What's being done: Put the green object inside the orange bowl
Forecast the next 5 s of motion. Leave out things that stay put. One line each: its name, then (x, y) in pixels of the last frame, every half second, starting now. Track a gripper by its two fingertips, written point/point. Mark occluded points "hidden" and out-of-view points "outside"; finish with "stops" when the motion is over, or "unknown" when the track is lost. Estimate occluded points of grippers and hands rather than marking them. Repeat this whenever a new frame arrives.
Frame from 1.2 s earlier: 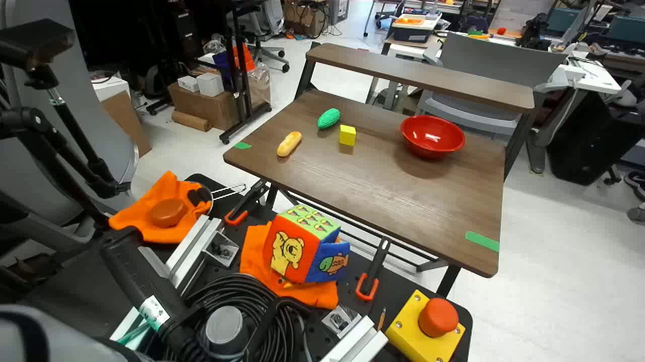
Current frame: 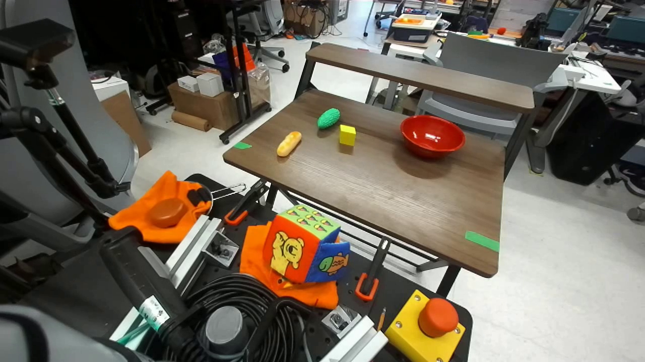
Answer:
green toy vegetable: (329, 119) (329, 119) (329, 119) (329, 119) (329, 119) (329, 119) (328, 119) (330, 115) (338, 105) (369, 84) (394, 86)
gripper: (315, 5)/outside (347, 37)/(311, 34) (342, 74)/(313, 72) (345, 91)/(318, 91) (342, 106)/(315, 109) (339, 115)/(315, 118) (336, 122)/(315, 125) (332, 125)/(322, 127) (337, 109)/(327, 112) (365, 76)/(353, 78) (405, 95)/(391, 95)

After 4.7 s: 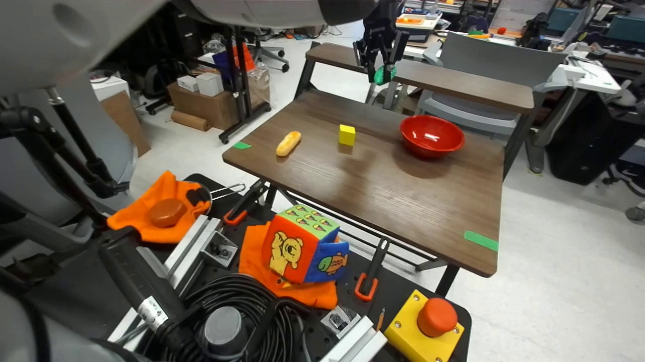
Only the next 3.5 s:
green toy vegetable: (384, 74) (403, 95) (419, 117) (420, 130) (425, 129) (429, 137) (433, 146) (431, 138)
gripper: (386, 83)/(373, 84) (415, 104)/(401, 104) (419, 125)/(405, 125) (419, 138)/(406, 137) (424, 137)/(411, 136) (429, 140)/(416, 139) (433, 139)/(414, 137) (440, 128)/(411, 126)

